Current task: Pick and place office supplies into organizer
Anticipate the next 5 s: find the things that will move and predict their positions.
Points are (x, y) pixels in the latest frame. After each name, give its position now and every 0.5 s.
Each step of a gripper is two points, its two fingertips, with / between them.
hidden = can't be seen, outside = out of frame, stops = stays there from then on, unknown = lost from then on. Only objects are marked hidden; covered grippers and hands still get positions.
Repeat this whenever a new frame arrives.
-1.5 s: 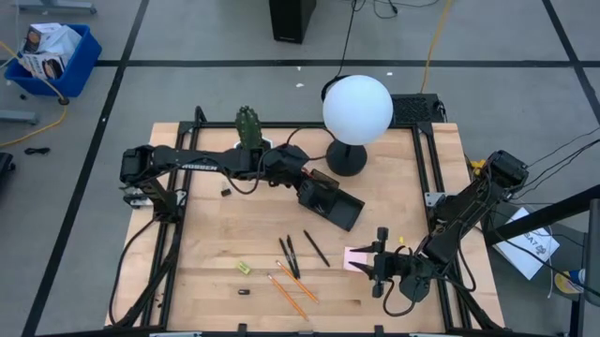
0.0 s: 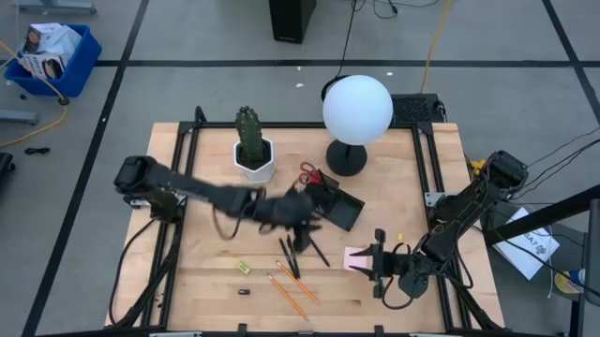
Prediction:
black pen: (316, 248) (316, 248) (316, 248) (315, 248) (312, 248) (308, 248) (309, 254) (316, 266) (310, 260) stops
black pen: (288, 257) (288, 257) (288, 257) (287, 258) (283, 263) (279, 268) stops
robot's left gripper: (321, 218)/(323, 225) (299, 267)/(300, 274) (280, 284)/(279, 292) (278, 279)/(277, 287) (278, 279)/(277, 287) (281, 276)/(281, 284) (290, 252)/(291, 264) (295, 246)/(297, 260) stops
robot's right gripper: (349, 266)/(349, 257) (331, 266)/(332, 256) (320, 269)/(325, 256) (319, 266)/(323, 256) (321, 261)/(323, 257) (322, 256)/(323, 255) (326, 259)/(326, 258) (336, 272)/(336, 270) (331, 265)/(332, 264) (327, 265)/(327, 264) (324, 258)/(324, 257)

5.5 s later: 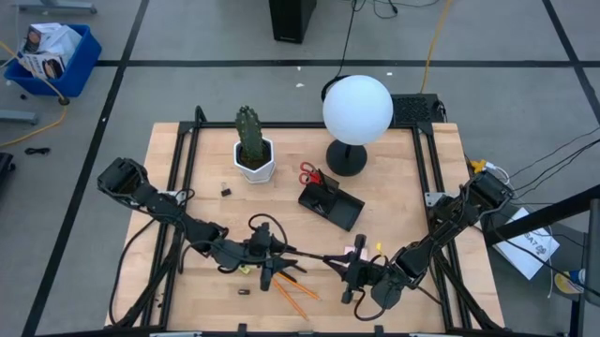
black pen: (307, 255) (310, 256) (314, 240) (318, 212) (320, 200) (322, 187) stops
robot's left gripper: (297, 250)/(298, 261) (298, 252)/(298, 255) (301, 239)/(302, 241) (311, 201)/(312, 203) (312, 177)/(313, 179) (313, 178)/(315, 180) (317, 177)/(321, 182) (318, 222)/(320, 229) (304, 253)/(306, 261) (286, 258)/(288, 266) (274, 254)/(274, 262)
robot's right gripper: (324, 258)/(324, 257) (324, 259)/(324, 257) (334, 278)/(336, 266) (345, 284)/(346, 272) (345, 278)/(348, 267) (345, 279)/(347, 268) (345, 279)/(347, 268) (342, 285)/(343, 273) (322, 282)/(322, 272) (307, 274)/(308, 264) (301, 278)/(302, 268)

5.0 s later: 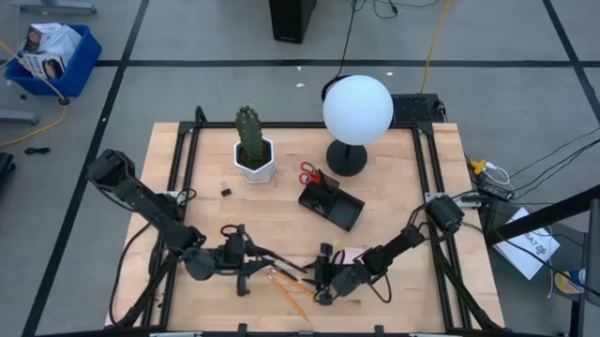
black pen: (287, 261) (287, 261) (286, 260) (290, 260) (296, 262) (298, 262) (290, 250) (292, 245) (294, 241) (302, 217) (312, 189)
robot's left gripper: (274, 254)/(274, 262) (271, 260)/(271, 269) (277, 259)/(277, 267) (282, 252)/(282, 260) (282, 249)/(283, 258) (283, 244)/(283, 258) (284, 244)/(285, 255) (284, 237)/(285, 245) (285, 239)/(285, 241) (293, 218)/(293, 220) (303, 184)/(304, 186)
robot's right gripper: (301, 278)/(302, 268) (300, 264)/(302, 255) (301, 259)/(301, 258) (306, 260)/(306, 258) (313, 265)/(313, 264) (312, 264)/(312, 262) (304, 251)/(305, 249) (301, 246)/(302, 244) (302, 243)/(304, 237) (330, 256)/(332, 249) (352, 268)/(355, 261)

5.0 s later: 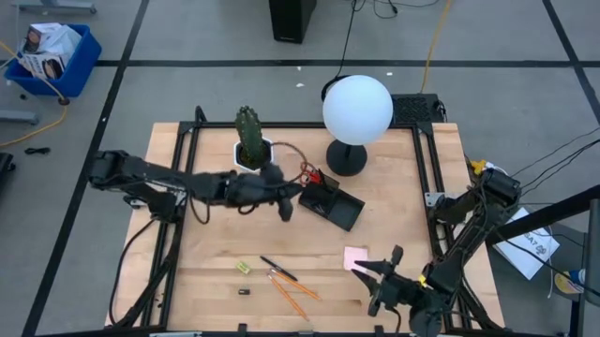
black pen: (278, 269) (278, 269) (278, 269) (278, 269) (278, 269) (278, 269) (278, 269) (278, 269) (278, 269) (278, 269) (283, 255)
orange pencil: (288, 297) (288, 297) (288, 297) (288, 297) (288, 297) (288, 297) (288, 297) (288, 297) (288, 297) (290, 310) (294, 330)
robot's left gripper: (303, 184)/(304, 186) (316, 179)/(317, 181) (322, 176)/(325, 180) (323, 192)/(326, 199) (320, 228)/(322, 236) (305, 257)/(306, 266) (270, 243)/(270, 251) (267, 246)/(265, 254) (267, 246)/(265, 254) (267, 246)/(265, 254) (268, 239)/(267, 247)
robot's right gripper: (352, 268)/(355, 261) (353, 265)/(356, 259) (353, 265)/(356, 258) (353, 266)/(355, 259) (351, 261)/(353, 255) (335, 287)/(335, 280) (324, 292)/(324, 286) (312, 301)/(313, 295) (315, 293)/(316, 287) (322, 279)/(323, 276) (322, 270)/(322, 270)

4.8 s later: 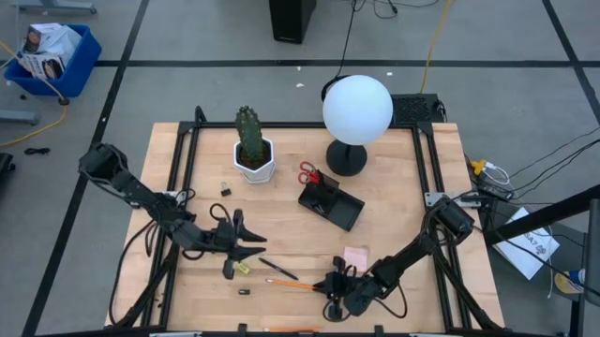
black pen: (278, 269) (290, 235) (297, 215) (300, 207) stops
orange pencil: (293, 285) (305, 259) (299, 269) (297, 274) (297, 274) (297, 274) (298, 272) stops
robot's right gripper: (322, 277)/(322, 276) (322, 265)/(322, 265) (319, 263)/(319, 263) (317, 284)/(317, 277) (315, 285)/(318, 271) (321, 275)/(322, 269) (321, 269)/(322, 268) (317, 269)/(317, 269) (319, 271)/(320, 267) (320, 268)/(320, 265) (316, 269)/(317, 269)

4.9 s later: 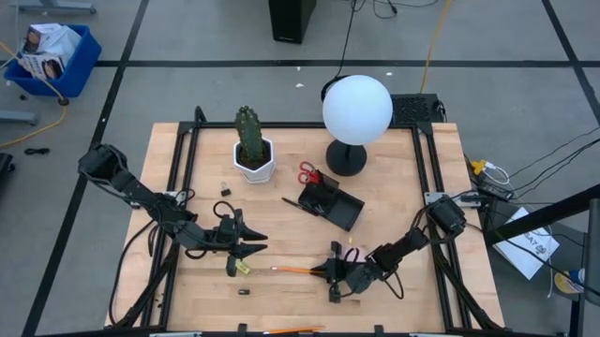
orange pencil: (299, 271) (298, 266) (296, 257) (292, 246) (291, 246) (291, 246) (290, 244) (289, 242) (290, 239) (293, 230) (303, 203)
robot's left gripper: (268, 239)/(268, 247) (269, 236)/(268, 244) (269, 236)/(268, 244) (269, 236)/(268, 244) (269, 236)/(268, 244) (269, 237)/(269, 244) (269, 236)/(269, 244) (269, 238)/(269, 242) (271, 234)/(271, 235) (273, 223)/(273, 224) (281, 200)/(281, 201)
robot's right gripper: (318, 268)/(318, 267) (313, 268)/(313, 267) (310, 259)/(310, 258) (307, 246)/(307, 245) (306, 247)/(307, 247) (307, 249)/(307, 248) (306, 246)/(306, 245) (305, 243)/(305, 242) (304, 244)/(305, 241) (312, 258)/(313, 250) (338, 274)/(340, 267)

